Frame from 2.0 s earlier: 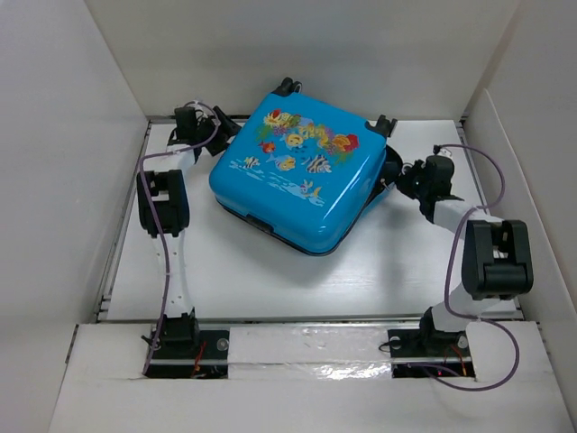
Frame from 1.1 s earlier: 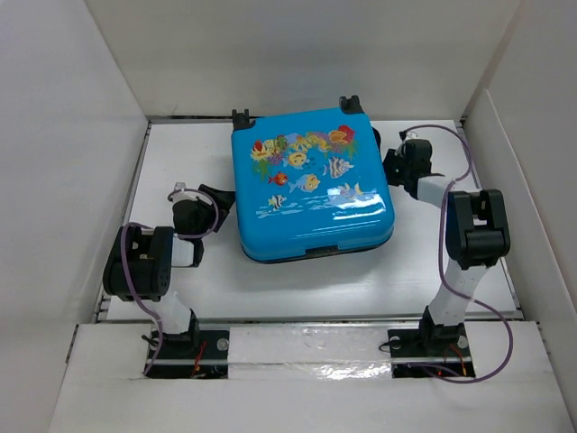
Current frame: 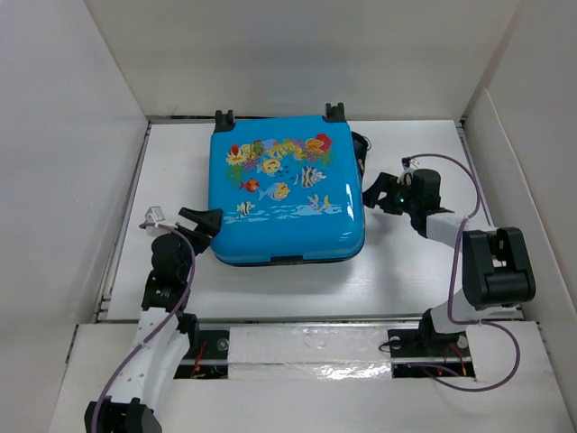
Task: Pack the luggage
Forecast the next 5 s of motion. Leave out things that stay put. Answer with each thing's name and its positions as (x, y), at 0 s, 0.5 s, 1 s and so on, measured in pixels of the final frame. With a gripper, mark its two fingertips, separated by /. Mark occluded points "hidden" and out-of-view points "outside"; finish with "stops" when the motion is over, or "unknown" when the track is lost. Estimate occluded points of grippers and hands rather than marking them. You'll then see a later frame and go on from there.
blue fish-print suitcase: (288, 189) (284, 180) (278, 177) (278, 177) (278, 177) (279, 174) (282, 168) stops
robot's left gripper: (203, 229)/(220, 211) (205, 206)/(222, 187) (204, 138)/(218, 126) (173, 219)/(182, 192) (200, 250)/(201, 245) (210, 239)/(210, 237) (205, 185)/(205, 184) (214, 189)/(215, 187) (202, 196)/(203, 194) (194, 199)/(195, 198) (192, 199)/(194, 197)
robot's right gripper: (357, 196)/(374, 201) (349, 209)/(364, 211) (343, 214)/(357, 215) (352, 211)/(366, 212) (354, 212)/(368, 212) (353, 212)/(367, 212) (357, 205)/(373, 203) (365, 209)/(381, 209) (380, 214)/(380, 214) (366, 226)/(366, 226) (357, 223)/(365, 221)

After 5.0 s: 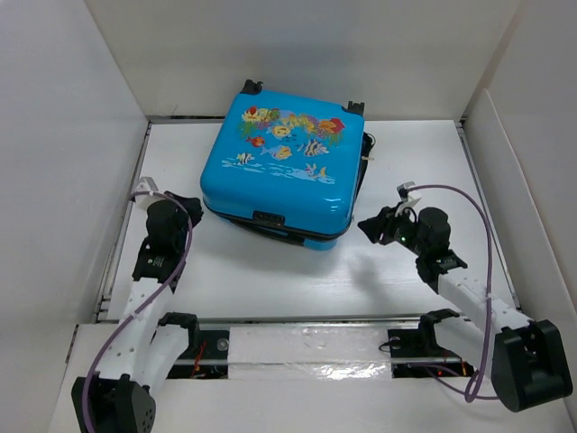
blue fish-print suitcase: (286, 168) (286, 168) (286, 168) (286, 168) (287, 167) (288, 167) (288, 166) (288, 166) (292, 166) (318, 170) (342, 171)
robot's left gripper: (195, 200)/(197, 199) (258, 236)/(259, 235) (274, 241)/(276, 241) (284, 241)/(286, 241) (298, 235)/(300, 235) (311, 229)/(313, 229) (296, 212)/(303, 213) (174, 174)/(178, 167) (210, 187)/(212, 181) (243, 203)/(246, 200) (281, 226)/(286, 224)
robot's right gripper: (357, 223)/(365, 220) (348, 226)/(356, 221) (344, 223)/(352, 217) (346, 217)/(348, 216) (346, 222)/(346, 222) (333, 252)/(333, 252) (321, 248)/(321, 248) (325, 247)/(325, 247) (324, 246)/(324, 246) (316, 246)/(316, 246) (252, 284)/(252, 284)

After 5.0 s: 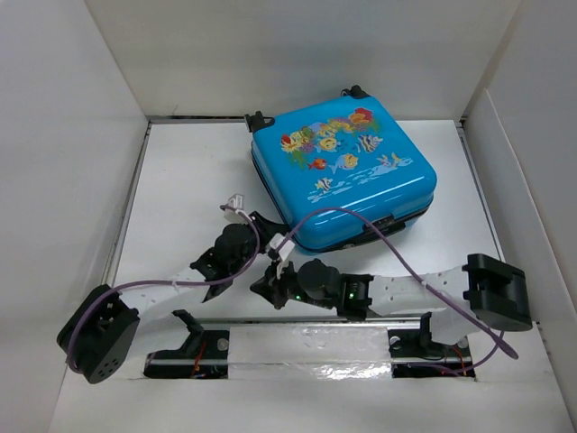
robot's left gripper: (281, 226)/(285, 225) (272, 217)/(277, 215) (275, 218)/(280, 217) (276, 222)/(281, 220) (277, 222)/(282, 220) (277, 223)/(282, 222) (281, 228)/(285, 227) (288, 226)/(292, 225) (287, 226)/(295, 224) (227, 154)/(249, 136) (254, 131)/(271, 112)
robot's right gripper: (250, 285)/(250, 285) (326, 265)/(329, 264) (346, 246)/(355, 244) (338, 248)/(350, 245) (336, 250)/(345, 247) (340, 246)/(343, 245) (336, 243)/(337, 242) (327, 252)/(327, 252) (325, 254)/(325, 254) (320, 276)/(320, 276) (320, 287)/(320, 287)

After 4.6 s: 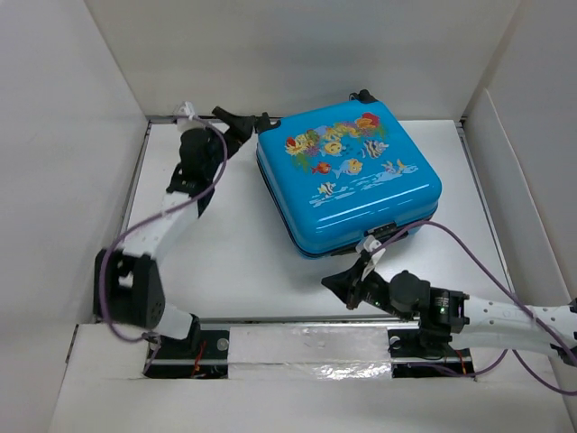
blue fish-print suitcase: (346, 176) (344, 179) (342, 181) (326, 185) (317, 186) stops
robot's left gripper: (231, 138)/(251, 120) (258, 132)/(274, 113) (260, 127)/(263, 114) (215, 138)/(221, 127) (213, 149)/(219, 136) (216, 158)/(220, 144) (219, 146)/(223, 132) (223, 166)/(226, 151) (224, 162)/(227, 148) (225, 161)/(227, 147) (224, 151)/(226, 137)
robot's right gripper: (321, 280)/(321, 280) (319, 288)/(319, 288) (326, 286)/(336, 278) (345, 267)/(357, 259) (349, 269)/(357, 264) (351, 263)/(366, 256) (368, 249)/(376, 245) (358, 263)/(367, 260) (355, 264)/(367, 261) (355, 266)/(369, 260) (369, 256)/(372, 255)

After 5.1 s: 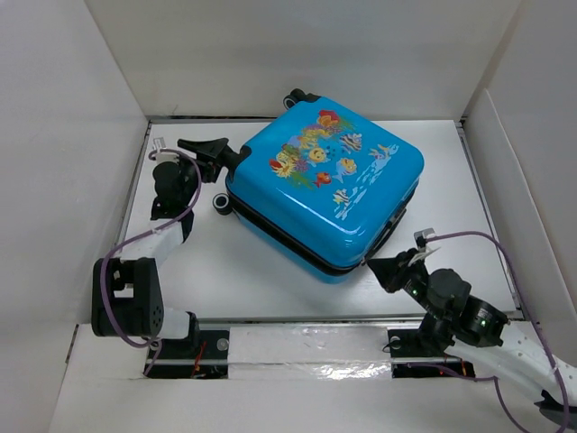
robot's left gripper: (224, 154)/(227, 140) (227, 164)/(229, 149) (229, 168)/(233, 150) (214, 163)/(223, 143) (229, 167)/(238, 150) (229, 158)/(236, 142) (233, 173)/(241, 157) (234, 174)/(246, 156) (232, 174)/(247, 157) (231, 174)/(247, 158) (228, 176)/(244, 160)
robot's right gripper: (369, 260)/(370, 259) (361, 262)/(368, 259) (357, 261)/(369, 256) (359, 262)/(371, 256) (360, 259)/(374, 252) (367, 253)/(383, 244) (376, 253)/(380, 251) (366, 265)/(374, 262) (360, 273)/(371, 270) (357, 266)/(367, 262) (358, 262)/(362, 260)

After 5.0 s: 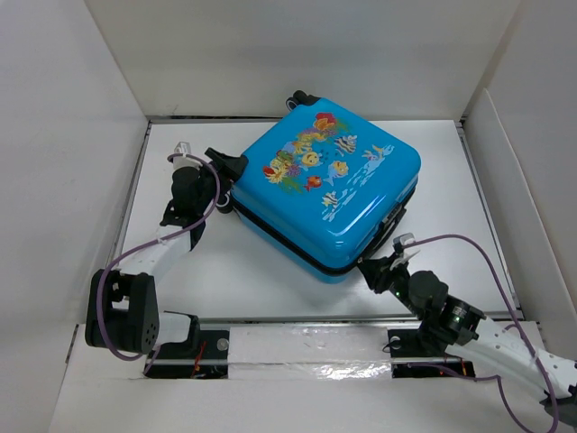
blue fish-print suitcase: (322, 187) (321, 188) (320, 189) (320, 189) (322, 186) (331, 174) (338, 166) stops
robot's left gripper: (228, 176)/(244, 160) (229, 179)/(246, 163) (220, 190)/(238, 174) (223, 206)/(225, 205) (303, 274)/(305, 274) (343, 261)/(345, 261) (306, 240)/(322, 241) (234, 175)/(254, 162) (235, 147)/(253, 128) (247, 144)/(258, 127) (253, 138)/(258, 123)
robot's right gripper: (358, 262)/(362, 260) (354, 264)/(354, 264) (350, 270)/(350, 270) (349, 270)/(349, 270) (350, 270)/(350, 270) (349, 264)/(349, 264) (319, 273)/(319, 273) (337, 266)/(337, 266) (340, 271)/(340, 271) (339, 274)/(339, 274) (340, 277)/(348, 271)

